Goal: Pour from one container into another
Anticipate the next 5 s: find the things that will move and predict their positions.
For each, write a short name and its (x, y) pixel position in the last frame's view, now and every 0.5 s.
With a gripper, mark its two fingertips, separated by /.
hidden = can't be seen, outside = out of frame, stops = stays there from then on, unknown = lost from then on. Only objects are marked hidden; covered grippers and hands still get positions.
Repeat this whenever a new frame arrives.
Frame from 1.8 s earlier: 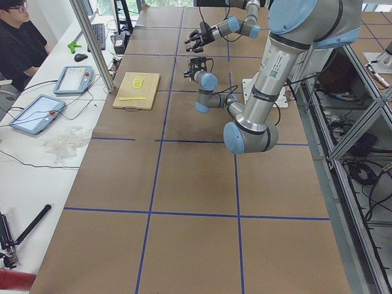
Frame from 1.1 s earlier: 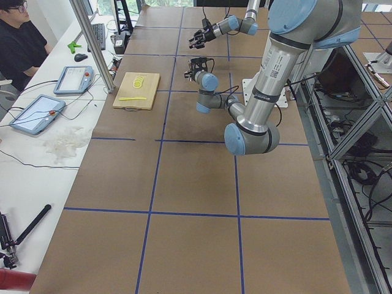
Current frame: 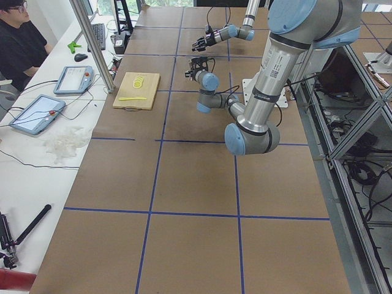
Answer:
robot's right gripper: (191, 52)/(191, 48) (194, 54)/(194, 50) (195, 55)/(195, 51) (195, 55)/(195, 51) (195, 55)/(195, 51) (195, 55)/(195, 51) (195, 56)/(195, 50) (196, 56)/(195, 50) (196, 55)/(195, 48) (191, 51)/(190, 43) (181, 43)/(179, 35)

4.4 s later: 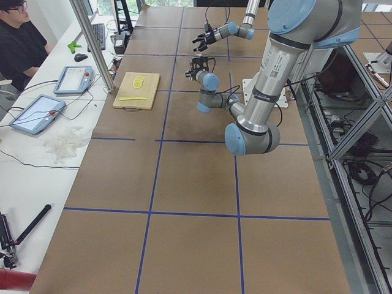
metal jigger: (191, 69) (190, 70) (190, 70) (184, 74) (184, 84) (185, 97) (187, 110) (189, 117) (193, 126) (199, 136) (200, 136)
robot's left gripper: (190, 72)/(193, 71) (190, 72)/(193, 72) (188, 72)/(191, 72) (183, 75)/(186, 75) (178, 88)/(181, 87) (182, 107)/(185, 106) (181, 117)/(184, 115) (183, 124)/(186, 121) (192, 131)/(194, 128) (197, 140)/(198, 137) (198, 141)/(199, 138)
robot's right gripper: (192, 52)/(192, 44) (182, 44)/(181, 37) (175, 27)/(173, 20) (179, 9)/(176, 3) (186, 5)/outside (192, 5)/(190, 0) stops

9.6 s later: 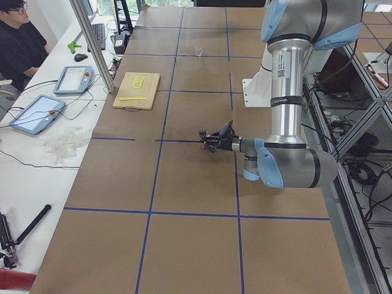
robot's left gripper: (201, 141)/(202, 138) (200, 141)/(202, 139) (200, 142)/(202, 139) (200, 143)/(202, 138) (199, 144)/(205, 132) (198, 135)/(205, 122) (196, 133)/(204, 119) (189, 136)/(199, 124) (171, 145)/(184, 138) (141, 163)/(159, 157) (120, 179)/(140, 172)

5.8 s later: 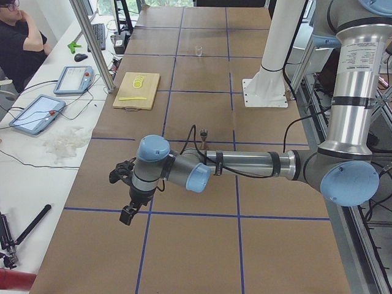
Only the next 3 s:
robot's left gripper: (127, 223)/(143, 206) (157, 217)/(164, 195) (169, 212)/(173, 190) stops

